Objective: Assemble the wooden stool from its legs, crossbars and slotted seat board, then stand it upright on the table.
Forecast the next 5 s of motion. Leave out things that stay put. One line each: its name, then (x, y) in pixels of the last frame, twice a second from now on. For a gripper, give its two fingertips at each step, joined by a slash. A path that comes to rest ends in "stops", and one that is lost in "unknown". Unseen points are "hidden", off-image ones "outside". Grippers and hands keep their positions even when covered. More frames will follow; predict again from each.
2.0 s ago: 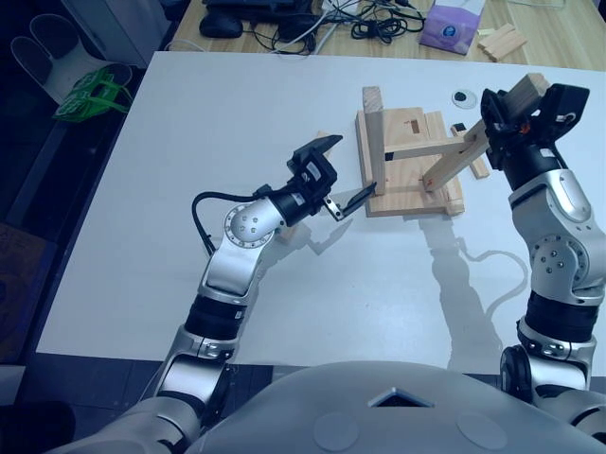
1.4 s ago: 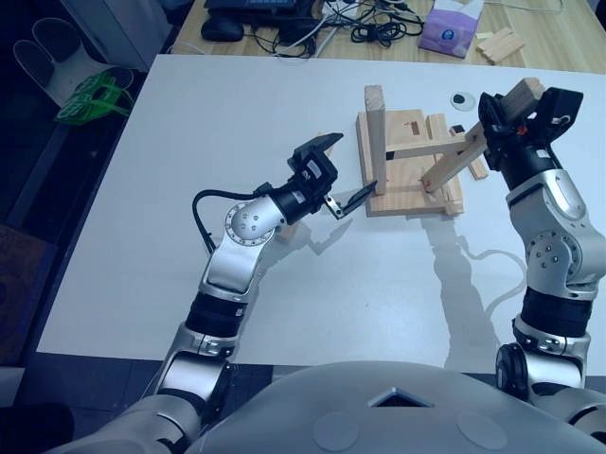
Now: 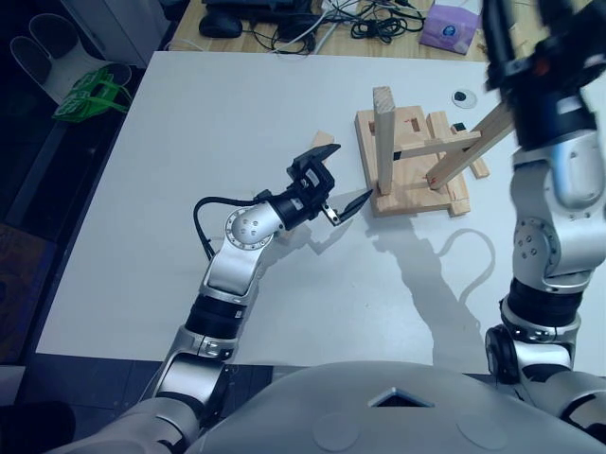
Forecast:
slotted wooden seat board: (402, 161) (403, 161) (403, 162) (403, 163) (403, 162) (404, 165) (408, 171) (412, 177) (413, 175) (401, 155) (347, 119)
wooden stool leg: (384, 142) (382, 141) (380, 141) (380, 142) (381, 141) (393, 147) (423, 161) (453, 175) (490, 175) (454, 146) (390, 94)
wooden stool leg: (490, 133) (489, 135) (487, 138) (487, 140) (488, 138) (492, 137) (504, 128) (517, 120) (517, 107) (492, 86) (412, 43)
black-tipped wooden crossbar: (436, 146) (434, 148) (431, 151) (432, 153) (432, 152) (440, 152) (462, 152) (483, 151) (499, 139) (474, 113) (401, 67)
wooden stool leg: (448, 163) (448, 163) (448, 164) (447, 164) (448, 163) (450, 163) (458, 160) (466, 158) (475, 151) stops
black-tipped wooden crossbar: (470, 150) hidden hidden hidden (470, 150) (471, 150) (473, 149) (475, 149) (481, 140) stops
left gripper: (341, 146)/(373, 190) (342, 146)/(374, 190) (343, 145)/(375, 190) (343, 144)/(375, 189) (344, 143)/(376, 188) (362, 146)/(394, 193) (404, 153)/(438, 206) (445, 161)/(482, 219) (431, 169)/(455, 210) (401, 155)/(432, 187) (343, 122)/(385, 142)
right gripper: (492, 0)/(549, 0) (443, 81)/(455, 79) (444, 100)/(450, 100) (456, 87)/(463, 87) (470, 68)/(478, 68) (433, 120)/(438, 120) outside outside outside (599, 146)/(604, 146) (573, 139)/(579, 139)

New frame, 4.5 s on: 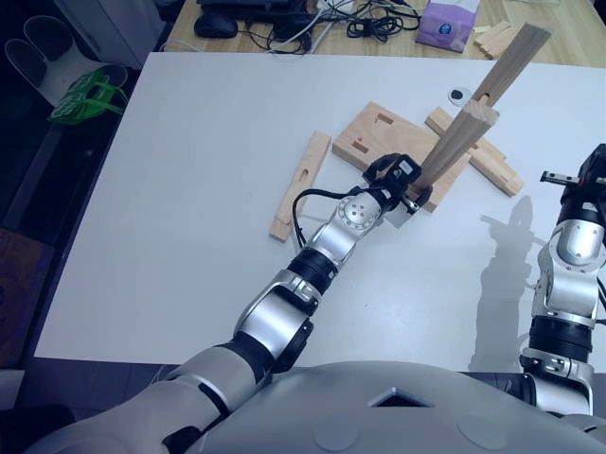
slotted wooden seat board: (401, 155) (347, 119) (349, 121) (368, 147) (377, 152) (378, 152) (376, 153) (377, 153) (379, 168) (384, 170) (385, 170)
wooden stool leg: (454, 146) (390, 94) (401, 89) (459, 91) (463, 103) (465, 103) (464, 102) (465, 103) (447, 79) (439, 71) (438, 71)
wooden stool leg: (492, 86) (412, 43) (409, 40) (407, 45) (411, 49) (412, 50) (410, 49) (412, 50) (360, 61) (345, 67) (345, 67)
black-tipped wooden crossbar: (474, 113) (401, 67) (404, 66) (427, 77) (433, 83) (434, 83) (432, 83) (433, 83) (403, 82) (393, 81) (392, 80)
left gripper: (401, 155)/(432, 187) (343, 122)/(385, 142) (361, 112)/(409, 135) (438, 69)/(492, 111) (320, 9)/(396, 28) (187, 0)/(273, 0) (168, 0)/(252, 0) (165, 0)/(249, 0) (162, 0)/(244, 0) (214, 87)/(286, 98) (232, 95)/(305, 108)
right gripper: (599, 146)/(604, 146) (573, 139)/(579, 139) (559, 141)/(565, 141) (523, 139)/(528, 139) (440, 138)/(445, 137) (389, 159)/(392, 156) (389, 191)/(390, 187) (355, 182)/(357, 178) (383, 195)/(385, 191) (422, 169)/(423, 166) (471, 161)/(473, 158)

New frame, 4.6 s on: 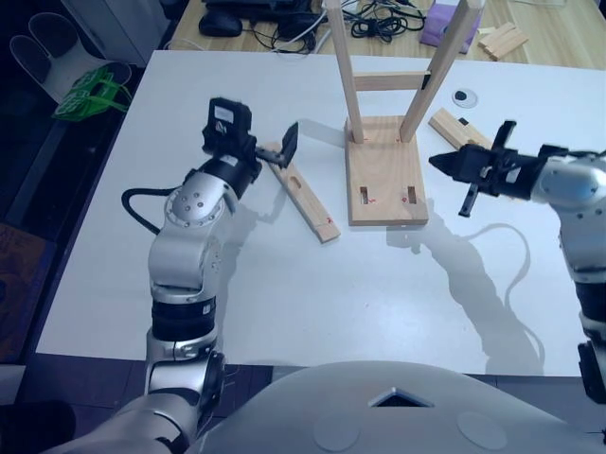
wooden stool leg: (438, 71) (438, 71) (438, 71) (437, 71) (437, 71) (436, 71) (430, 70) (424, 69) stops
wooden stool leg: (345, 67) (345, 67) (344, 67) (344, 68) (344, 68) (342, 68) (336, 68) (329, 69) stops
black-tipped wooden crossbar: (392, 80) (392, 80) (392, 80) (390, 81) (390, 81) (389, 80) (383, 81) (376, 82) stops
wooden stool leg: (478, 151) (478, 151) (474, 152) (451, 159) (428, 162) (426, 161) (423, 160) stops
black-tipped wooden crossbar: (484, 140) (484, 139) (481, 140) (466, 146) (451, 149) (446, 145) (431, 132) (429, 130) stops
left gripper: (227, 109)/(297, 122) (234, 91)/(307, 105) (237, 77)/(314, 89) (229, 74)/(305, 84) (222, 77)/(299, 86) (228, 84)/(302, 93) (233, 88)/(307, 95) (229, 91)/(303, 96) (235, 92)/(307, 98) (229, 98)/(301, 102) (233, 106)/(302, 110)
right gripper: (429, 162)/(430, 158) (481, 161)/(484, 158) (514, 163)/(518, 160) (473, 178)/(476, 174) (445, 187)/(451, 183) (453, 166)/(472, 162) (446, 156)/(465, 151) (453, 179)/(472, 171) (443, 155)/(461, 149) (444, 175)/(462, 165) (450, 156)/(469, 149)

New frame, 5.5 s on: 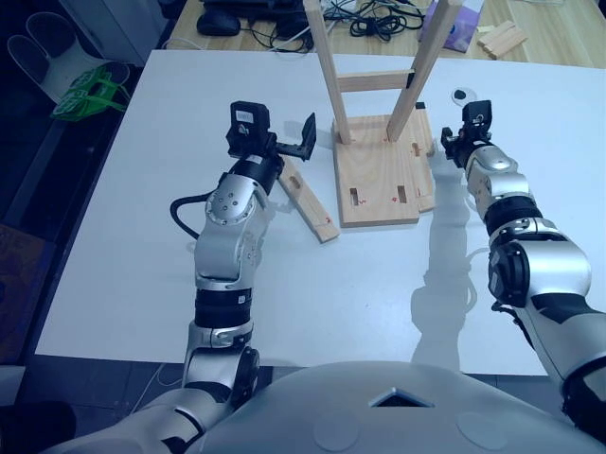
black-tipped wooden crossbar: (424, 129) (424, 130) (436, 143) (442, 175) (443, 175) (441, 176) (440, 173) (439, 171) (439, 170) (486, 130) (555, 72)
left gripper: (246, 106)/(313, 113) (258, 97)/(326, 106) (250, 107)/(316, 114) (229, 129)/(294, 131) (230, 124)/(294, 131) (233, 125)/(297, 134) (238, 121)/(302, 131) (239, 118)/(303, 129) (239, 115)/(304, 126) (239, 113)/(304, 123) outside
right gripper: (445, 129)/(464, 125) (431, 140)/(451, 137) (445, 157)/(465, 151) (480, 182)/(508, 174) (461, 207)/(486, 203) (448, 219)/(472, 218) (443, 203)/(465, 201) (437, 194)/(457, 193) (434, 187)/(451, 186) (485, 152)/(499, 148) (560, 103)/(575, 95)

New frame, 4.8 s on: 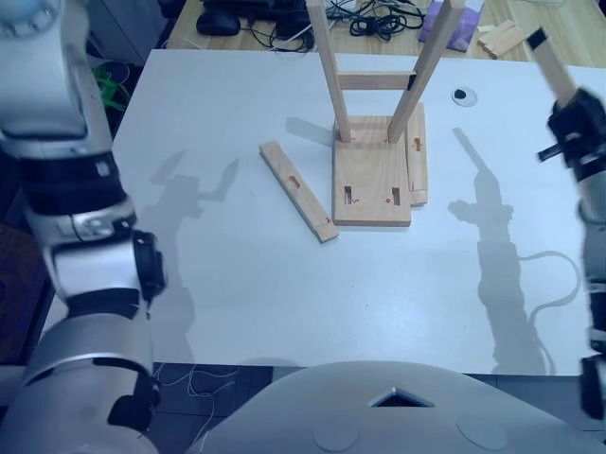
black-tipped wooden crossbar: (555, 72) hidden hidden hidden hidden hidden hidden (242, 112) (256, 148) (263, 138) (278, 117)
left gripper: outside outside outside outside outside outside outside (225, 93)/(240, 85) (240, 133)/(251, 126) (250, 121)/(260, 115) (263, 100)/(274, 93)
right gripper: (560, 103)/(575, 95) outside outside outside outside outside outside (545, 99)/(598, 68) (491, 131)/(565, 94) (474, 142)/(541, 104) (461, 147)/(525, 108)

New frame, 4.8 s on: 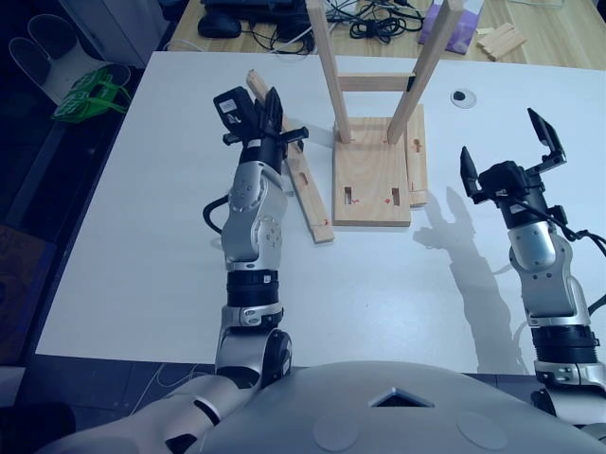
wooden stool leg: (424, 70) (424, 70) (424, 70) (425, 71) (434, 77) (434, 78) (430, 78) (436, 73) stops
wooden stool leg: (306, 188) (306, 189) (307, 189) (317, 186) (325, 191) (319, 192) (284, 189) (252, 194) stops
black-tipped wooden crossbar: (276, 111) (280, 126) (283, 141) (309, 143) (325, 158) (316, 153) (277, 154) (232, 162) stops
left gripper: (262, 94)/(274, 87) (265, 109)/(276, 103) (268, 124)/(278, 119) (303, 122)/(312, 120) (321, 143)/(334, 141) (311, 133)/(322, 131) (270, 136)/(281, 133) (211, 130)/(230, 128) outside outside outside
right gripper: (464, 146)/(528, 108) (458, 148)/(520, 109) (451, 150)/(512, 111) (446, 150)/(504, 110) (440, 155)/(494, 113) (438, 155)/(492, 113) (439, 157)/(491, 114) (437, 154)/(490, 111) (436, 162)/(490, 122) (435, 167)/(490, 130) (433, 167)/(488, 130)

